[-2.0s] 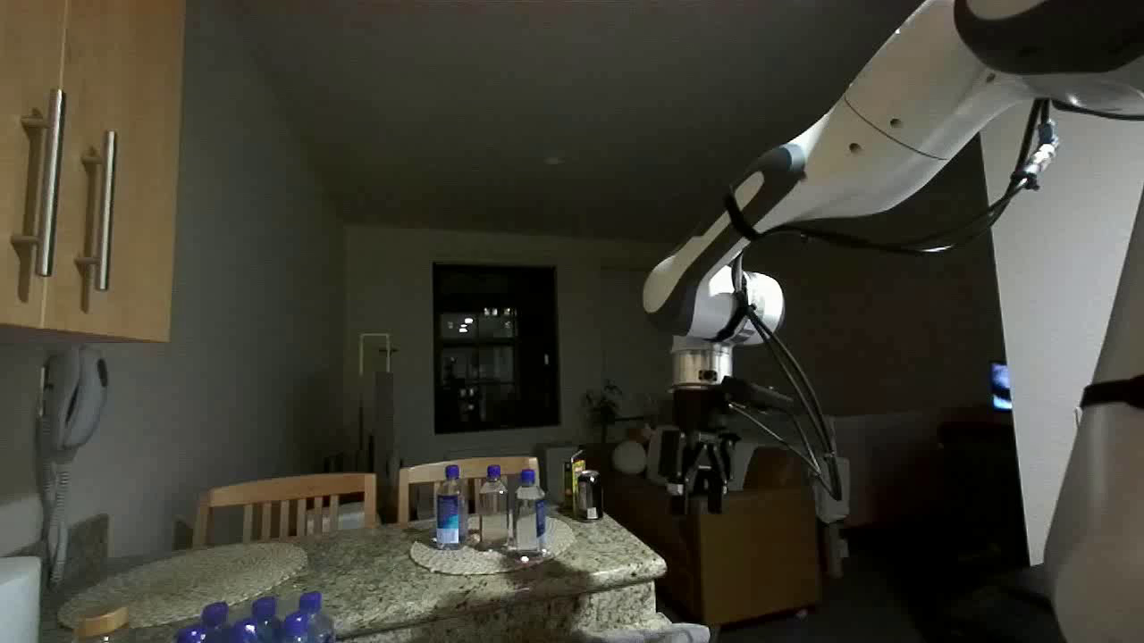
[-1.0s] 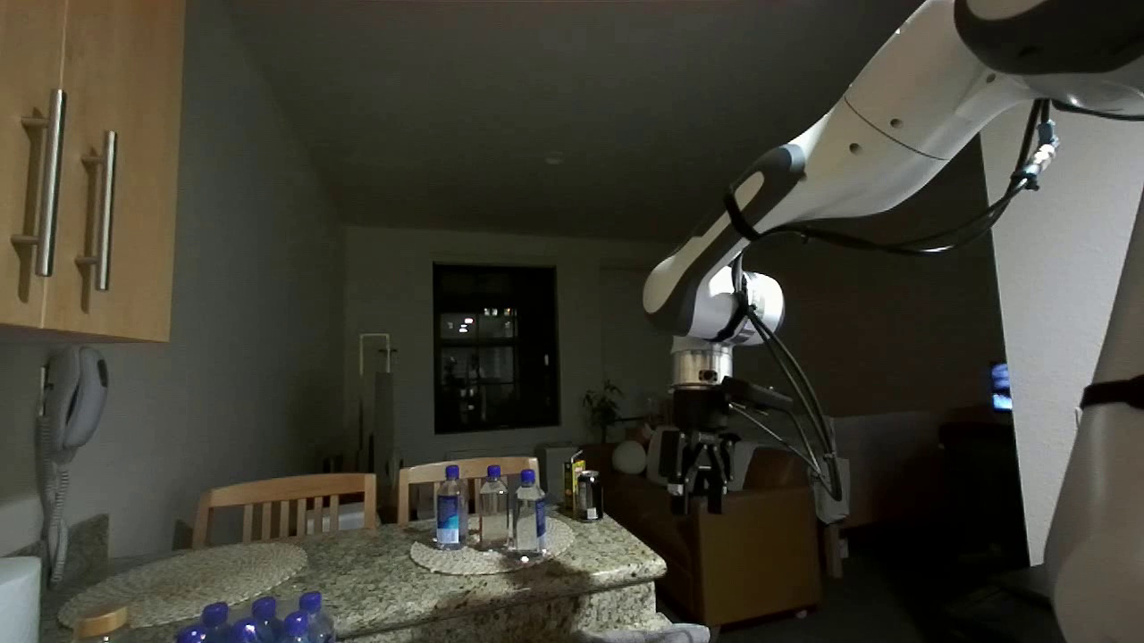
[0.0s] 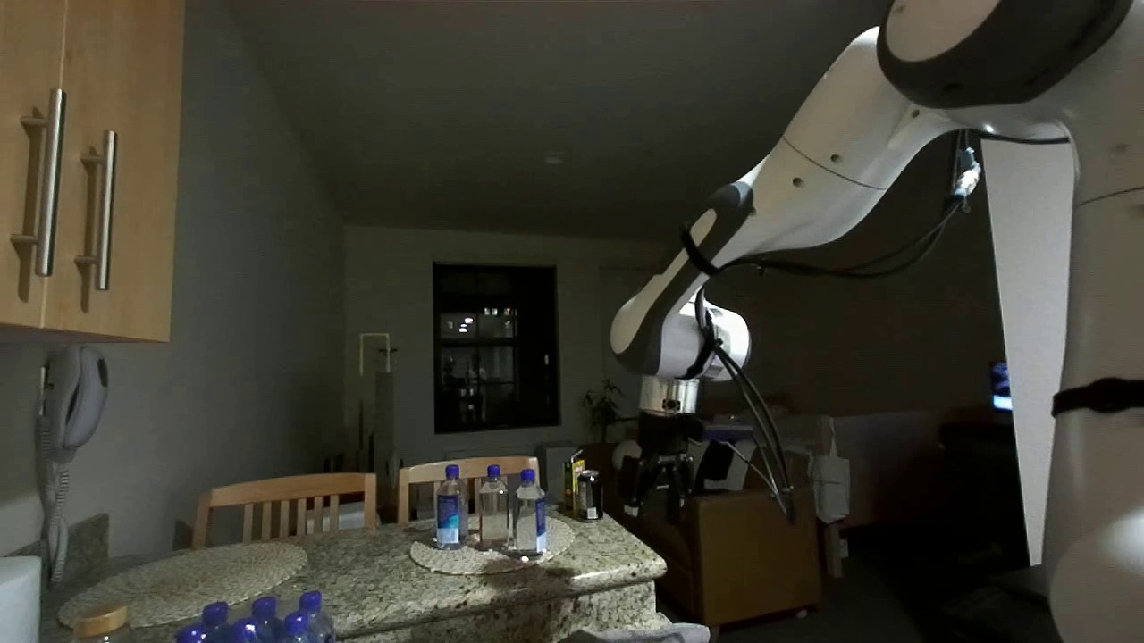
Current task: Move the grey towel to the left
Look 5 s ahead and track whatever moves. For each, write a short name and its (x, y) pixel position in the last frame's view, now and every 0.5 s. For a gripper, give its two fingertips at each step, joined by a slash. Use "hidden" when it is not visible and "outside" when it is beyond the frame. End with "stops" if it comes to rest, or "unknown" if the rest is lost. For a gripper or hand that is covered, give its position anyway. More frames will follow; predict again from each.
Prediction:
grey towel: (643, 636) (643, 636) (643, 636) (643, 636) (643, 636) (645, 636) (653, 638) (661, 639) (670, 639) (647, 634) (589, 634)
gripper: (672, 525)/(636, 533) (687, 560)/(648, 577) (697, 579)/(654, 592) (698, 584)/(654, 596) (726, 631)/outside outside outside outside outside (629, 641)/outside (583, 637)/(575, 640)

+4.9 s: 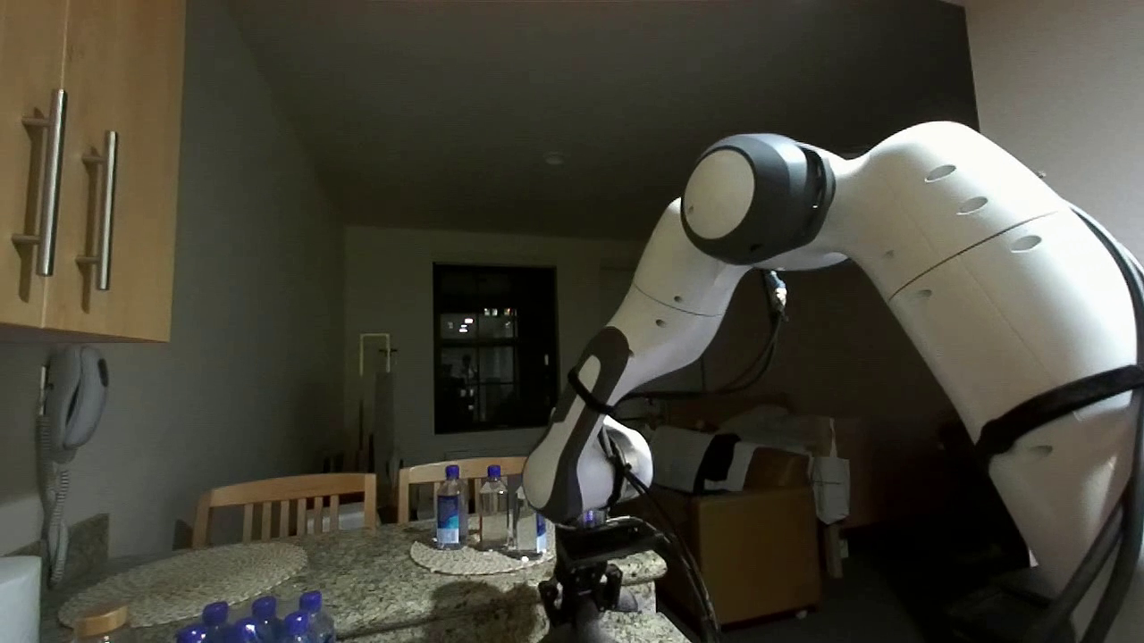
grey towel: (599, 634) (552, 634) hidden hidden hidden hidden hidden hidden hidden hidden hidden
gripper: (589, 637)/(581, 640) (528, 635)/(519, 638) outside outside outside outside outside outside outside (482, 629)/outside (492, 591)/(423, 627)

